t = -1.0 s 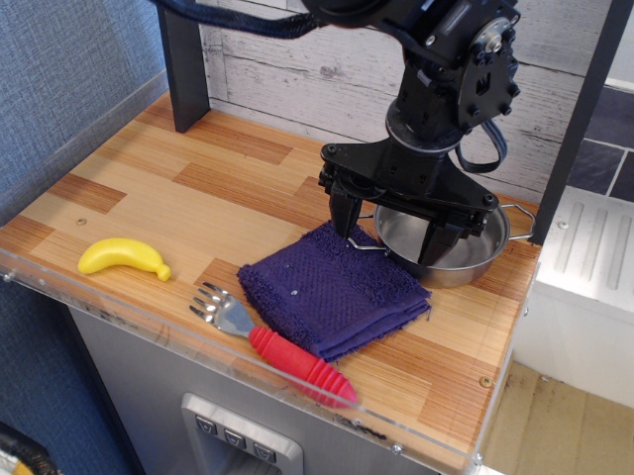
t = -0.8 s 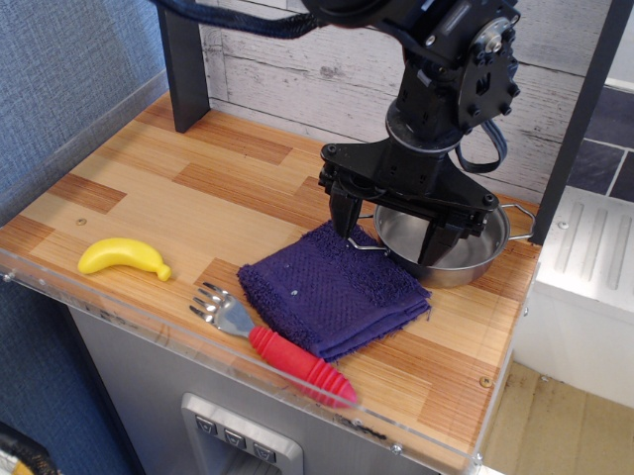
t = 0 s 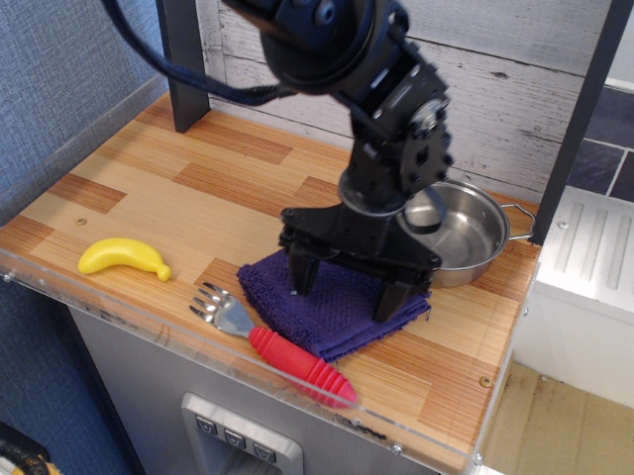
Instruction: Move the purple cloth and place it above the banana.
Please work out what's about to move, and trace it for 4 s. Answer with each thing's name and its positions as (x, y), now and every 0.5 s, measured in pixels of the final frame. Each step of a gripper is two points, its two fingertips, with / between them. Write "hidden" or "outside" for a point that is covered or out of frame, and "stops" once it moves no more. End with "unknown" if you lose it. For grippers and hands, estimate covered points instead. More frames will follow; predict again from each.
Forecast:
purple cloth: (334, 289) (330, 282) (319, 273) (279, 238) (244, 188) (221, 170) (215, 166) (211, 170) (211, 170)
steel pot: (442, 233) (439, 223) stops
black robot gripper: (301, 294)/(381, 321) (301, 289)/(377, 308) (293, 281)/(367, 297) (256, 245)/(326, 255) (222, 196)/(287, 203) (199, 176)/(263, 181) (192, 172)/(257, 179) (172, 173)/(242, 183) (149, 134)/(226, 142)

